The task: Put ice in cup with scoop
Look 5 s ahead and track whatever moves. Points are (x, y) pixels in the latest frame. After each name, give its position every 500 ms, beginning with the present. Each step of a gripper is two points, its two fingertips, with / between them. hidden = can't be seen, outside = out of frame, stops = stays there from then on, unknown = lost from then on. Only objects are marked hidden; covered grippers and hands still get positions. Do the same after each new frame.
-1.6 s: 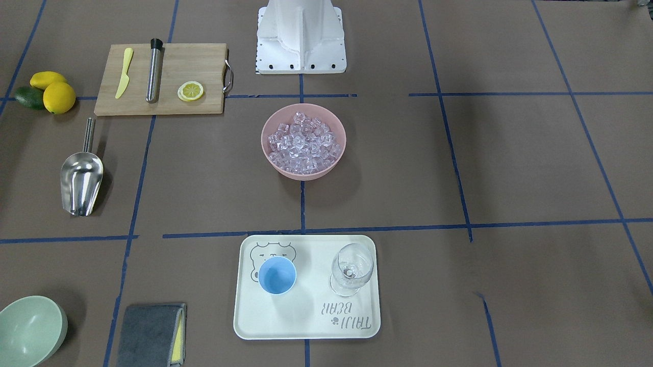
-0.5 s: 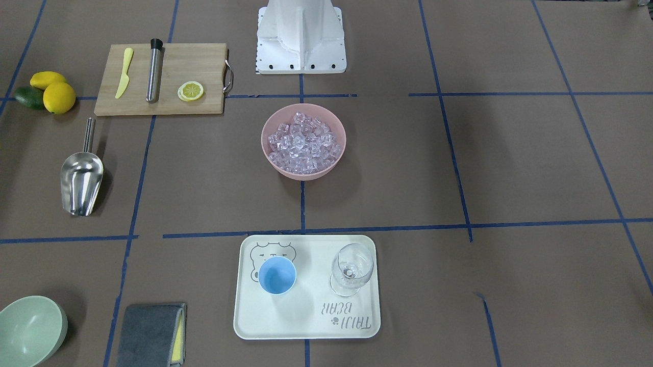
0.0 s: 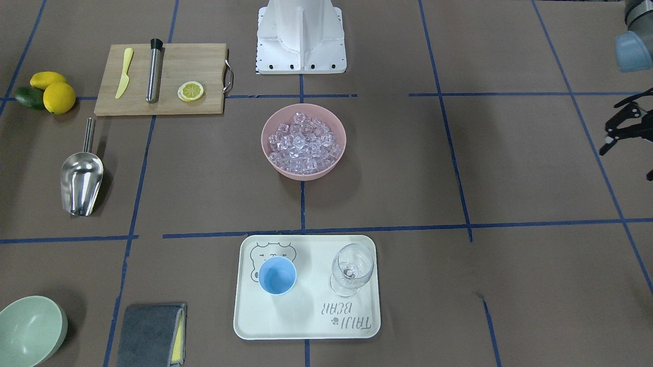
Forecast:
robot's left gripper: (645, 178)/(601, 155) (534, 177)/(503, 150) (487, 176)/(460, 149) (446, 176)/(422, 147) (436, 177)/(413, 148) (431, 177)/(408, 147) (426, 177)/(404, 146) (423, 176)/(402, 146) (421, 175)/(399, 145) stops
robot's right gripper: outside outside outside (31, 147)/outside (96, 147)/(59, 149) (105, 143)/(68, 144) (108, 143)/(74, 143) (98, 143)/(90, 143) (100, 138)/(91, 139) (102, 135)/(93, 137) (103, 143)/(94, 146)

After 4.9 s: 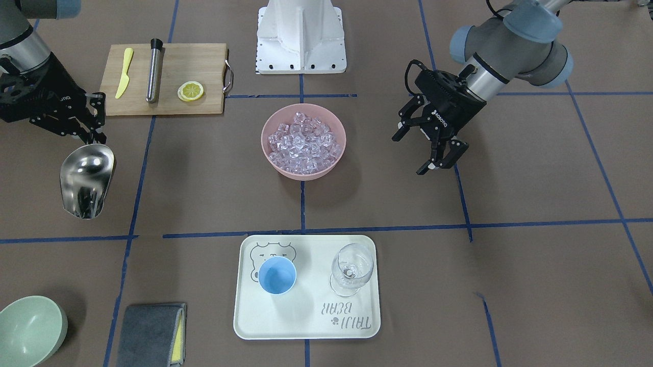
metal scoop: (88, 172) (91, 175) (96, 178) (117, 176) (138, 169) (161, 153) (178, 142) (189, 134) (198, 130) (212, 124) (227, 118)
robot's left gripper: (419, 173)/(396, 142) (418, 172)/(395, 141) (417, 169)/(394, 138) (417, 169)/(394, 138) (415, 170)/(393, 139) (405, 166)/(385, 135) (398, 165)/(380, 134) (381, 155)/(369, 125) (361, 152)/(356, 121) (353, 163)/(348, 133) (352, 164)/(347, 134)
robot's right gripper: (104, 142)/(95, 145) (88, 147)/(77, 151) (97, 151)/(86, 155) (113, 151)/(102, 155) (113, 143)/(103, 149) (127, 131)/(120, 137) (136, 124)/(130, 131) (147, 116)/(143, 123) (154, 112)/(150, 119) (166, 107)/(163, 114) (183, 102)/(180, 110)

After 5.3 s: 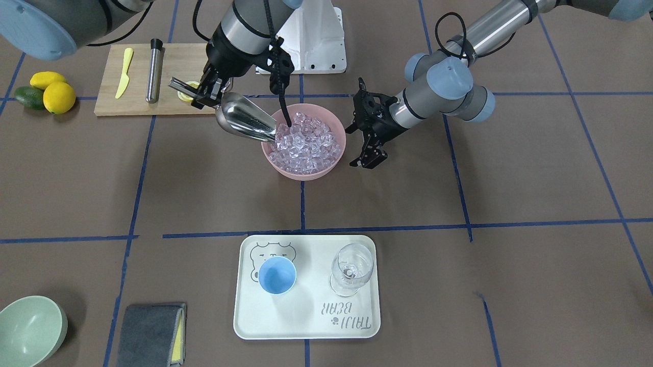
metal scoop: (237, 113) (240, 117) (243, 120) (245, 120) (247, 119) (250, 120) (253, 121) (256, 122) (261, 127) (265, 131) (266, 132)
robot's right gripper: (198, 99)/(196, 106) (212, 102)/(211, 110) (210, 99)/(209, 106) (213, 98)/(213, 106) (214, 97)/(214, 105) (217, 97)/(217, 105) (221, 97)/(221, 105) (223, 103)/(224, 110) (230, 108)/(230, 116) (234, 117)/(235, 124) (231, 123)/(232, 130)

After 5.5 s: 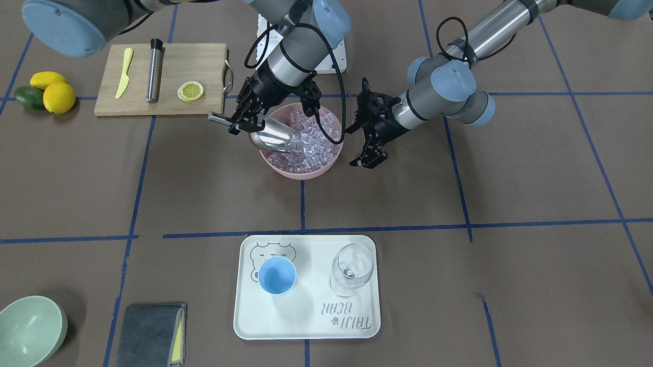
metal scoop: (267, 134) (268, 136) (268, 139) (267, 142) (267, 143) (271, 141) (274, 139) (266, 138) (252, 138) (238, 141) (223, 153)
portion of clear ice cubes: (294, 144) (293, 145) (291, 145) (289, 145) (287, 144) (290, 143) (292, 141) (283, 141) (270, 141) (255, 144) (239, 160)
robot's left gripper: (351, 163)/(347, 134) (351, 163)/(347, 133) (351, 163)/(347, 133) (351, 163)/(347, 133) (351, 163)/(347, 133) (351, 163)/(347, 133) (351, 163)/(347, 133) (350, 162)/(346, 132) (350, 162)/(346, 132) (353, 164)/(348, 133) (381, 179)/(371, 148)
robot's right gripper: (231, 125)/(232, 132) (233, 130)/(233, 137) (230, 135)/(231, 141) (229, 141)/(228, 147) (232, 143)/(231, 150) (233, 141)/(233, 148) (236, 139)/(235, 146) (234, 137)/(233, 144) (215, 134)/(214, 142) (200, 133)/(197, 142) (194, 132)/(191, 142)

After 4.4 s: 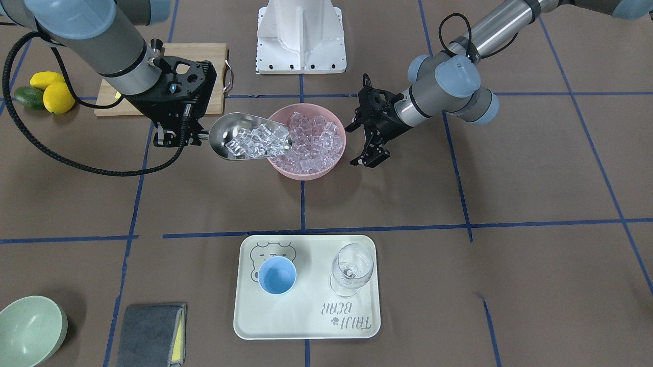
metal scoop: (242, 138) (227, 150) (211, 163) (196, 175) (212, 197) (226, 215) (239, 231) (242, 241) (237, 237) (233, 234) (228, 237)
portion of clear ice cubes: (259, 141) (243, 157) (227, 172) (210, 188) (226, 211) (238, 228) (249, 241) (252, 253) (249, 250) (247, 250) (250, 257)
robot's left gripper: (351, 163)/(347, 132) (371, 175)/(363, 144) (427, 202)/(406, 169) (465, 213)/(433, 181) (497, 216)/(460, 187) (533, 215)/(494, 192) (558, 215)/(517, 195) (566, 212)/(525, 193) stops
robot's right gripper: (201, 134)/(199, 143) (196, 132)/(193, 141) (182, 137)/(176, 146) (169, 149)/(161, 157) (187, 166)/(179, 173) (203, 180)/(195, 187) (217, 196)/(209, 202) (215, 203)/(207, 210) (204, 199)/(196, 206) (199, 195)/(191, 202) (191, 198)/(184, 206)

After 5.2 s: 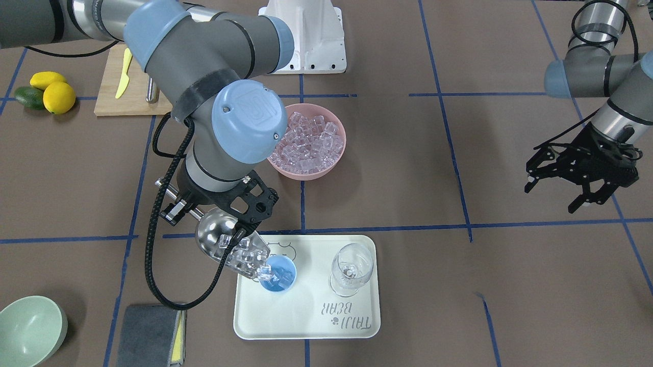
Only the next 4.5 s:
metal scoop: (227, 239) (213, 233) (200, 227) (175, 218) (120, 198) (77, 182) (58, 176) (38, 170) (45, 170) (56, 170)
portion of clear ice cubes: (251, 260) (260, 267) (269, 273) (276, 278) stops
robot's left gripper: (568, 210)/(527, 191) (568, 210)/(527, 191) (568, 210)/(527, 191) (574, 208)/(533, 189) (603, 192)/(561, 174) (623, 185)/(581, 170) (648, 177)/(605, 168) outside/(628, 162) outside/(633, 156) outside/(635, 156)
robot's right gripper: (189, 202)/(181, 209) (178, 205)/(170, 213) (171, 202)/(164, 211) (139, 189)/(131, 197) (91, 169)/(82, 176) (45, 141)/(34, 147) (23, 133)/(13, 138) (27, 131)/(17, 135) (47, 134)/(37, 135) (62, 133)/(53, 133)

